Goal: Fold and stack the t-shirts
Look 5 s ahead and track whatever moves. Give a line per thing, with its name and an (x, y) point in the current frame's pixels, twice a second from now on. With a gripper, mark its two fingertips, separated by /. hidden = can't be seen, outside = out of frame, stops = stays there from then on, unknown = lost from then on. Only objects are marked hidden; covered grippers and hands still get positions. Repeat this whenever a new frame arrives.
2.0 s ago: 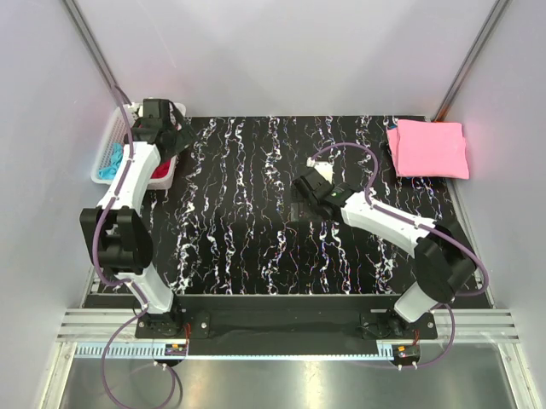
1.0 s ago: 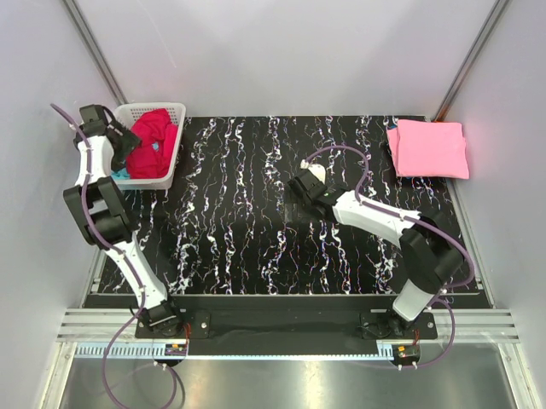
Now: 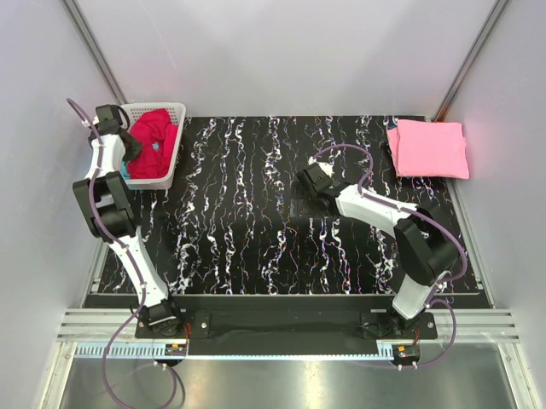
red t-shirt: (153, 143) (158, 143) (213, 146) (319, 195) (286, 254) (286, 254) (286, 254) (286, 254) (286, 254) (287, 254) (290, 225)
left gripper: (139, 152)/(136, 147) (166, 143)/(163, 140) (236, 103)/(235, 99) (269, 115)/(265, 108) (241, 142)/(223, 114) (248, 184)/(247, 157) (220, 197)/(218, 179) (214, 212)/(218, 197) (214, 216)/(221, 209) (216, 215)/(221, 210) (246, 157)/(246, 154)
right gripper: (294, 215)/(312, 215) (304, 208)/(322, 210) (330, 196)/(347, 206) (338, 205)/(356, 214) (339, 210)/(356, 220) (330, 222)/(349, 231) (324, 223)/(343, 232) (320, 225)/(340, 233) stops

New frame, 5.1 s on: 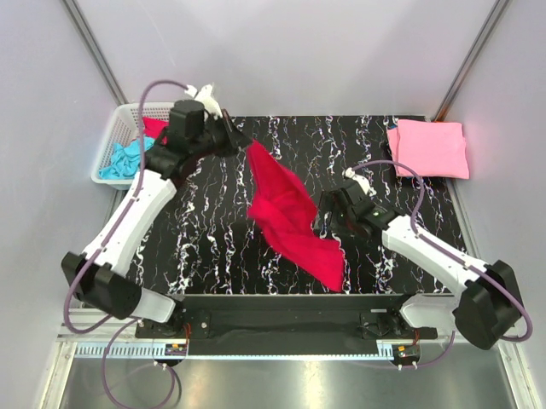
red t-shirt: (291, 218) (264, 166) (256, 176) (253, 202) (236, 177) (238, 182) (234, 183) (241, 175) (267, 166) (280, 158) (283, 148)
left gripper: (253, 143)/(252, 140) (271, 101)/(270, 97) (257, 95)/(256, 91) (234, 99)/(233, 95) (235, 122)/(234, 118) (229, 133)/(227, 129) (221, 139)/(219, 136) (212, 132)/(211, 128) (201, 125)/(200, 122) (203, 120)/(201, 116) (203, 112)/(201, 107)
right gripper: (319, 222)/(337, 231) (320, 217)/(338, 226) (319, 216)/(338, 225) (318, 217)/(336, 226) (298, 221)/(315, 224) (254, 205)/(269, 203) (231, 176)/(243, 174) (249, 147)/(253, 149) (272, 127)/(275, 130) (298, 113)/(300, 116) (327, 99)/(329, 103)

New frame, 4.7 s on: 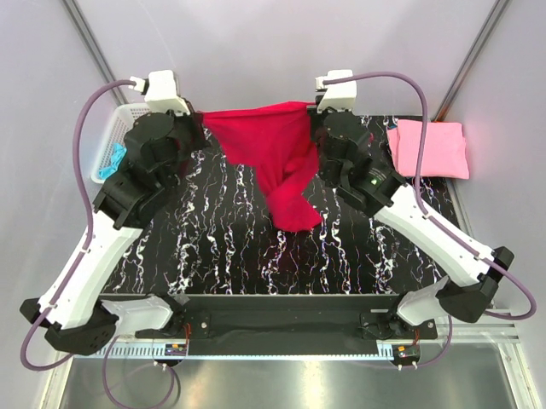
red t-shirt: (277, 153) (287, 143) (286, 163) (282, 183) (274, 200) (272, 205) (271, 207) (271, 207) (271, 207) (273, 205) (267, 200)
left gripper: (203, 117)/(201, 112) (203, 107)/(201, 103) (198, 106)/(196, 102) (209, 127)/(207, 123) (227, 165)/(228, 158) (216, 175)/(223, 163) (211, 178)/(221, 163) (210, 177)/(222, 162) (210, 178)/(221, 164) (210, 178)/(221, 164) (201, 166)/(205, 156)
right gripper: (311, 106)/(313, 109) (340, 94)/(343, 97) (326, 98)/(329, 101) (313, 117)/(316, 121) (301, 157)/(307, 160) (285, 190)/(301, 190) (273, 236)/(290, 234) (263, 283)/(277, 282) (260, 280)/(272, 283) (257, 272)/(263, 275) (282, 240)/(285, 243)

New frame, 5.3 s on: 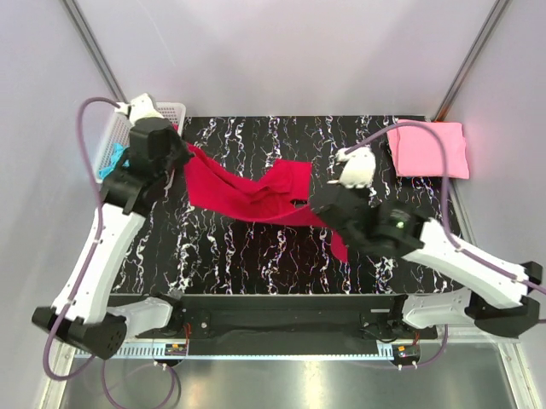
red t-shirt: (260, 194) (279, 194) (281, 200) (278, 209) (281, 202) (287, 184) (294, 175) (283, 176) (285, 166) (255, 163) (270, 220)
left gripper: (190, 152)/(188, 147) (147, 142)/(144, 137) (148, 133)/(146, 128) (166, 124)/(164, 120) (180, 136)/(178, 132) (185, 119)/(183, 116) (114, 145)/(111, 140) (122, 131)/(119, 127) (142, 105)/(139, 100) (38, 131)/(34, 127) (138, 138)/(134, 135)
right gripper: (312, 209)/(315, 212) (380, 172)/(382, 176) (402, 164)/(404, 168) (407, 166)/(408, 169) (381, 154)/(382, 157) (394, 132)/(396, 135) (424, 146)/(425, 150) (422, 131)/(424, 136) (415, 111)/(417, 115) (434, 134)/(436, 138) (402, 150)/(403, 154)

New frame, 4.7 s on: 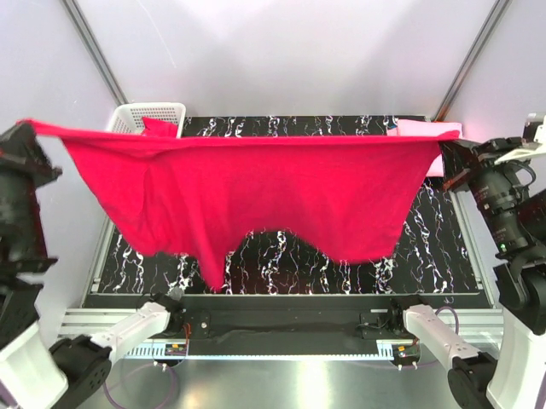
red t-shirt: (252, 193) (286, 242) (290, 212) (292, 210) (292, 210) (292, 210) (290, 212) (285, 214) stops
left gripper: (32, 126)/(28, 122) (227, 148)/(224, 146) (230, 141)/(204, 116) (229, 147)/(203, 128) (249, 196)/(239, 195) (254, 222)/(237, 225) (250, 228)/(232, 229) (239, 220)/(221, 223) (235, 217)/(217, 219) (250, 260)/(233, 260) (256, 269)/(238, 270)
right gripper: (441, 140)/(443, 144) (368, 158)/(370, 162) (348, 133)/(365, 143) (348, 146)/(366, 152) (337, 198)/(357, 204) (336, 197)/(357, 202) (337, 203)/(358, 208) (339, 224)/(360, 230) (339, 231)/(361, 240) (335, 217)/(357, 224) (336, 223)/(357, 229)

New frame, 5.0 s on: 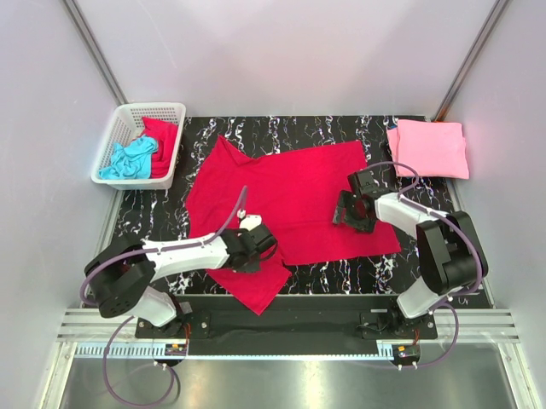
red t-shirt: (283, 215) (284, 220) (284, 225) (284, 230) stops
left gripper: (256, 270)/(238, 271) (250, 254)/(233, 257) (244, 238)/(227, 242) (238, 222)/(222, 228) (234, 164)/(217, 171) (231, 147)/(218, 153) (227, 145)/(216, 151) (231, 146)/(220, 153) (233, 145)/(223, 152) stops
right gripper: (335, 223)/(357, 229) (340, 219)/(361, 226) (344, 214)/(365, 223) (348, 210)/(368, 220) (332, 194)/(353, 202) (326, 193)/(349, 200) (325, 194)/(347, 200) (328, 190)/(349, 198) (328, 191)/(349, 199) stops

